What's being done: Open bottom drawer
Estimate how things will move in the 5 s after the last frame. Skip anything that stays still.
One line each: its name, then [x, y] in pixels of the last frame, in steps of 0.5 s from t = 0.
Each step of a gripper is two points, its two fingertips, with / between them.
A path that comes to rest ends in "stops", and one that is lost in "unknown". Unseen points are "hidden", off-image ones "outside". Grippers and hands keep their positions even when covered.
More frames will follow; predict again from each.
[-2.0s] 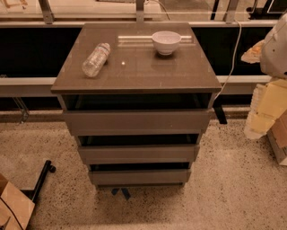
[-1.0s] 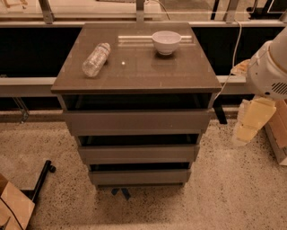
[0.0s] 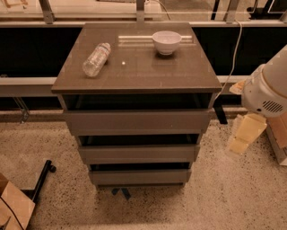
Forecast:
robot gripper with yellow fingers: [230, 90]/[231, 153] [225, 104]/[225, 161] [218, 115]/[218, 165] [218, 120]/[217, 168] [216, 126]/[214, 173] [213, 133]/[210, 178] [210, 140]/[206, 184] [198, 144]/[204, 186] [194, 147]/[203, 187] [194, 150]/[202, 189] [196, 154]/[199, 194]

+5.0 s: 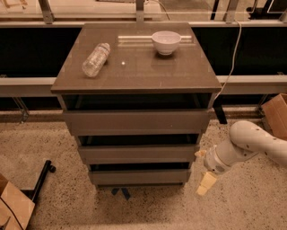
robot gripper with yellow fingers: [196, 154]/[199, 194] [197, 156]/[197, 194] [198, 159]/[196, 196] [198, 162]/[194, 198] [193, 168]/[189, 201] [194, 169]/[189, 202] [193, 169]/[185, 200] [187, 167]/[178, 196] [183, 166]/[174, 193] [180, 166]/[171, 191] [178, 165]/[168, 190]

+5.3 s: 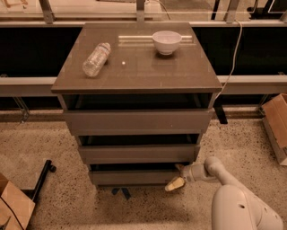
grey drawer: [140, 172] [139, 174] [139, 176] [139, 179] [139, 180] [139, 181] [140, 184] stops
robot gripper with yellow fingers: [176, 165]/[166, 189] [174, 168]/[166, 185] [170, 173]/[168, 180] [168, 176]/[167, 180] [168, 178]/[168, 181] [170, 181]/[169, 183] [174, 181]/[170, 193] [179, 181]/[170, 200] [180, 184]/[171, 202] stops

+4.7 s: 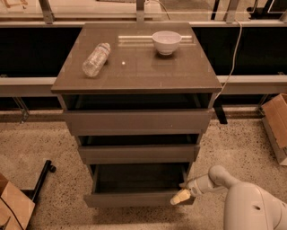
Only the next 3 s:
grey drawer: [139, 185] [139, 185] [139, 185] [139, 187] [139, 189] [140, 191] [139, 192]
robot gripper with yellow fingers: [180, 185]/[171, 203] [179, 185]/[171, 201] [178, 186]/[172, 198] [176, 191]/[171, 202] [174, 195]/[170, 206] [175, 198]/[170, 210] [174, 200]/[169, 212]

